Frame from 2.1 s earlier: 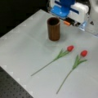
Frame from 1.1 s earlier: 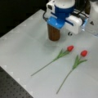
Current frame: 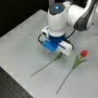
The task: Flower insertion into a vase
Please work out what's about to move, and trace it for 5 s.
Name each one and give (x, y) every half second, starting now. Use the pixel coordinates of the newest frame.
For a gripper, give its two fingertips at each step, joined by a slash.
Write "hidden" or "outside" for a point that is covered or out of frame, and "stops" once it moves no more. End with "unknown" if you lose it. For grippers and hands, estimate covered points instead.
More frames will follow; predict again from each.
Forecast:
red tulip with green stem: (55, 60) (55, 60) (55, 60) (55, 60) (54, 60) (54, 60) (55, 61) (55, 58) (56, 48) (58, 35) (61, 23)
gripper: (52, 47)/(62, 54) (49, 55)/(58, 61) (49, 58)/(58, 64) (50, 58)/(59, 65) (50, 59)/(59, 65) (52, 60)/(56, 63) (54, 62)/(54, 62) (55, 60)/(55, 61) (53, 51)/(54, 52) (56, 36)/(57, 37) (61, 21)/(62, 22)

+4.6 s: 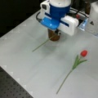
red tulip with green stem: (58, 32) (62, 20) (63, 9) (65, 3) (67, 0) (67, 0) (67, 0) (66, 0) (65, 0) (65, 3) (62, 6)
gripper: (57, 33)/(58, 34) (61, 20)/(62, 21) (61, 11)/(62, 12) (61, 3)/(62, 3) outside outside outside outside outside outside (64, 3)/(64, 3)

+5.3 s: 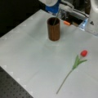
red tulip with green stem: (59, 8) (58, 12) (57, 14) stops
gripper: (61, 6)/(61, 7) (57, 14)/(58, 14) (54, 15)/(57, 17) (44, 17)/(54, 22) (39, 18)/(50, 24) (41, 23)/(52, 29) (48, 29)/(60, 35) (62, 38)/(75, 44) (67, 45)/(81, 52) (67, 51)/(81, 58) (68, 53)/(81, 60)

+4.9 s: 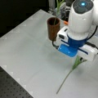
red tulip with green stem: (73, 70) (73, 70) (73, 70) (73, 70) (73, 70) (73, 70) (73, 70) (74, 70) (74, 68) (75, 65) (76, 62)
gripper: (67, 52)/(81, 60) (67, 57)/(80, 64) (66, 62)/(79, 69) (67, 65)/(78, 73) (67, 68)/(78, 76) (66, 69)/(77, 76) (67, 69)/(76, 76) (72, 73)/(73, 74) (72, 74)/(73, 74) (74, 70)/(75, 70) (75, 65)/(75, 65)

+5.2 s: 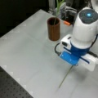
red tulip with green stem: (76, 61) (75, 54) (76, 41) (70, 30) (65, 19) (60, 8) (55, 0) (58, 0) (61, 0) (62, 0) (62, 0)
gripper: (74, 64)/(75, 64) (74, 57)/(74, 57) (74, 44)/(74, 45) (71, 32)/(71, 32) (67, 19)/(67, 19) (60, 11)/(61, 11) (54, 2)/(54, 2) outside outside outside outside

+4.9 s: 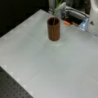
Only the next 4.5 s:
red tulip with green stem: (62, 0) (62, 1) (61, 2) (61, 3) (59, 8) (58, 12) (59, 15) (60, 15) (60, 16) (61, 16)
gripper: outside outside outside outside (60, 5)/(61, 5) (58, 11)/(58, 11) (57, 16)/(57, 16) (53, 14)/(59, 17) (49, 12)/(59, 18) (45, 16)/(55, 23)

